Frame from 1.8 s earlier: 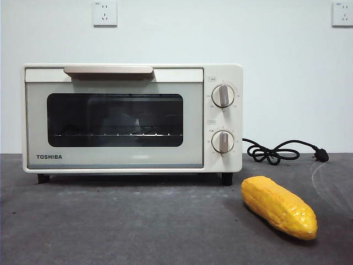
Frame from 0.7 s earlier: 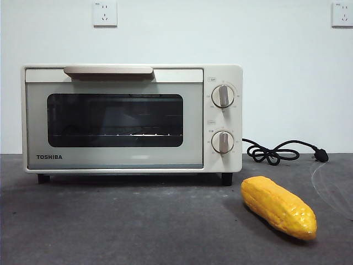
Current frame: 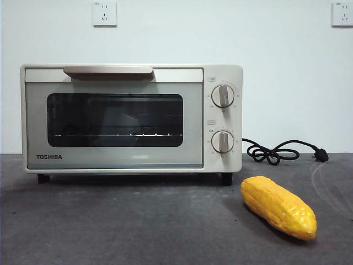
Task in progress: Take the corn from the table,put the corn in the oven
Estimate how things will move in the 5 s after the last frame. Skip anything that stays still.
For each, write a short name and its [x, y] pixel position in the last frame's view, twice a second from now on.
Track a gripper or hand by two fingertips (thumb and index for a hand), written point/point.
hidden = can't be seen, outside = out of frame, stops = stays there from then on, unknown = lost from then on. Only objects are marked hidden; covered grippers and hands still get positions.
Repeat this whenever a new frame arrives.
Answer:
yellow corn cob: [279, 208] [279, 208] [279, 208] [279, 208] [280, 203] [264, 130] hidden hidden hidden hidden hidden
left gripper: outside outside outside outside outside outside [81, 22]/[83, 19] [91, 38]/[94, 35] [100, 50]/[102, 47] [102, 58]/[104, 55] [105, 70]/[108, 68]
right gripper: outside outside [229, 168]/[290, 172] [240, 201]/[295, 199] [258, 213]/[300, 203] [249, 141]/[284, 130] outside outside outside outside outside

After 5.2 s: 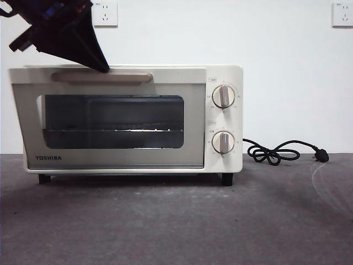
yellow corn cob: hidden hidden hidden hidden [83, 26] [69, 89] [107, 111] [133, 120] [127, 126] stops
oven door with glass window and handle: [111, 118] [106, 149] [104, 184] stops
left gripper: [106, 72]/[109, 70] [65, 156]/[70, 153] outside outside outside outside outside outside outside outside outside
right gripper: outside outside outside outside outside [71, 108]/[85, 84] [114, 127]/[122, 105] [138, 134]/[144, 113] [134, 139]/[143, 115] [130, 141]/[146, 111] [110, 134]/[131, 97]

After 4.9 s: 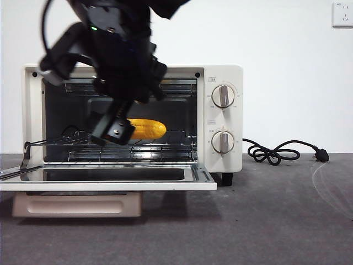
right gripper: [119, 139]/[139, 105] [88, 120]/[111, 77] [23, 14]/[41, 0] outside outside outside outside outside outside outside outside

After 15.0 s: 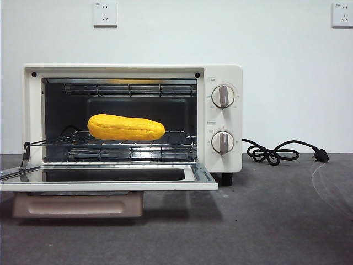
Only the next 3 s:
yellow corn cob: [126, 128] [126, 128] [126, 128] [125, 127] [120, 99] [323, 203] [322, 203]
oven door with glass window and handle: [104, 184] [104, 184] [104, 184] [104, 184] [104, 184] [104, 184] [101, 171]
human hand: outside outside outside [115, 107]/[138, 91] [127, 114]/[135, 91] [295, 192]/[291, 171] [181, 173]/[212, 178]

